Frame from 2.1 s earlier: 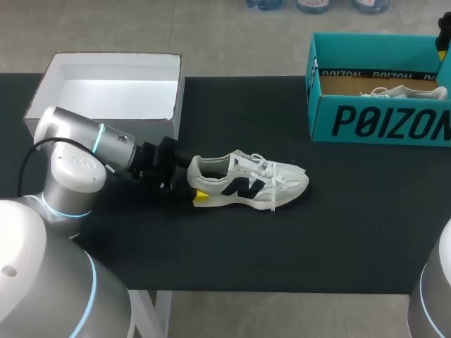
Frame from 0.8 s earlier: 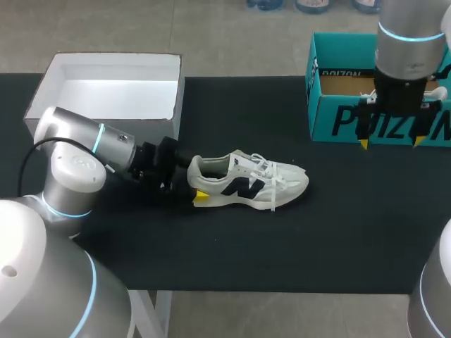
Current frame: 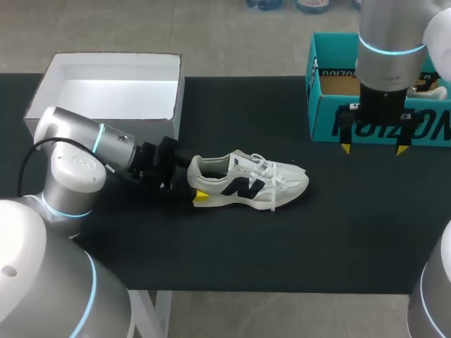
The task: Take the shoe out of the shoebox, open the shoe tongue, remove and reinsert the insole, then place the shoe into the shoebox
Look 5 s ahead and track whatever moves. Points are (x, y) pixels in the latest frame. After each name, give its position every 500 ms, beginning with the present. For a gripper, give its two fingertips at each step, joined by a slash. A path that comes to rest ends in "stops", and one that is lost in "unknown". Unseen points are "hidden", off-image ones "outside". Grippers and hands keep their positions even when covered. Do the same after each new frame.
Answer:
right gripper: (348, 154)/(397, 156) (296, 159)/(343, 167) (249, 173)/(295, 180) (224, 171)/(266, 172) (217, 173)/(253, 169) (233, 169)/(257, 164) (256, 158)/(266, 157) (283, 156)/(288, 155) (281, 160)/(302, 157) (270, 152)/(306, 143) (266, 149)/(301, 125)

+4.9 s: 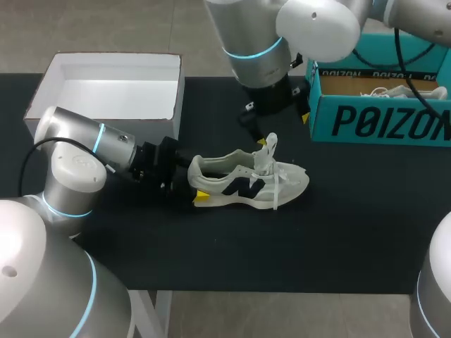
right gripper: (266, 145)/(304, 124) (264, 163)/(290, 130) (236, 168)/(251, 143) (233, 168)/(240, 143) (231, 172)/(232, 147) (235, 184)/(235, 160) (238, 180)/(237, 159) (238, 181)/(238, 162) (239, 183)/(238, 167) (238, 185)/(238, 170) (241, 183)/(241, 174)

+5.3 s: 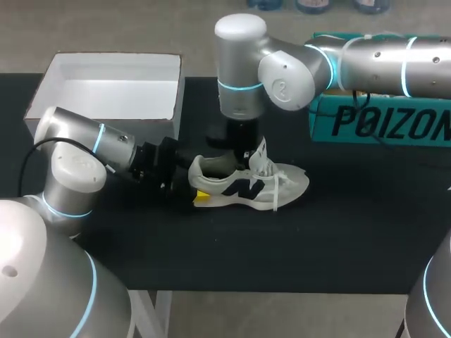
white sneaker: (249, 181) (249, 180) (248, 179) (247, 177) (246, 175) (244, 170) (247, 177) stops
black insole with white logo: hidden (249, 177) (249, 173) (249, 165) (243, 154) (233, 144) (221, 132) (217, 105) (221, 84) (222, 78) (231, 61)
right gripper: (243, 182)/(243, 177) (252, 173)/(252, 170) (250, 164)/(250, 160) (244, 153)/(243, 149) (246, 145)/(245, 142) (234, 135)/(232, 131) (225, 126)/(224, 123) (221, 98)/(220, 95) (225, 77)/(224, 74) (228, 72)/(226, 70) (239, 56)/(237, 54)

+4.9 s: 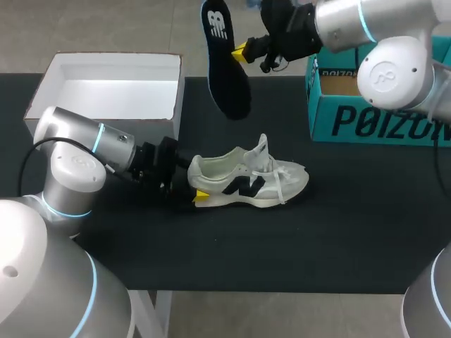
black insole with white logo: (226, 60) (252, 67) (278, 73) (296, 80) (304, 86) (306, 101) (306, 108) stops
left gripper: (209, 196)/(209, 174) (209, 196)/(209, 174) (209, 196)/(209, 174) (209, 196)/(209, 174) (209, 196)/(209, 174) (209, 196)/(209, 174) (209, 196)/(209, 174) (209, 196)/(209, 174) (209, 195)/(209, 171) (208, 193)/(208, 165) (209, 186)/(208, 159)
right gripper: (233, 55)/(232, 52) (261, 63)/(260, 59) (290, 71)/(288, 67) (309, 78)/(308, 73) (316, 83)/(314, 78) (318, 96)/(316, 91) (318, 104)/(316, 99) stops

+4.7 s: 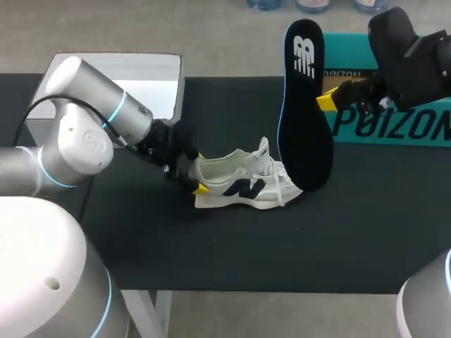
left gripper: (208, 192)/(207, 162) (209, 182)/(209, 158) (204, 182)/(205, 157) (199, 182)/(201, 157) (194, 182)/(197, 156) (196, 180)/(198, 155) (203, 173)/(204, 149) (217, 166)/(217, 144) (226, 166)/(225, 148) (235, 167)/(233, 152) (242, 167)/(239, 156)

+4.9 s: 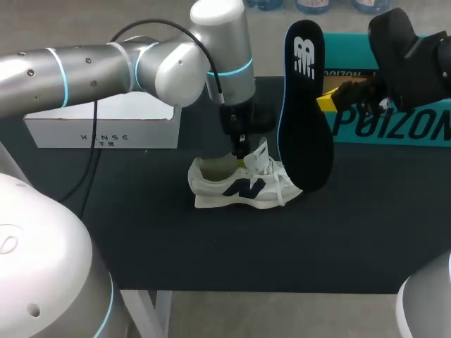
white sneaker: (247, 180) (247, 180) (242, 171) (235, 163) (241, 159) (245, 161) (248, 165) (246, 168) (247, 173) (251, 177) (251, 177)
left gripper: (242, 167)/(239, 155) (243, 165)/(242, 158) (240, 152)/(242, 148) (241, 142)/(245, 140) (249, 143)/(253, 143) (252, 147)/(256, 147) (255, 151)/(259, 152) (253, 154)/(257, 155) (251, 155)/(262, 159) (248, 144)/(277, 148) (249, 120)/(290, 114)

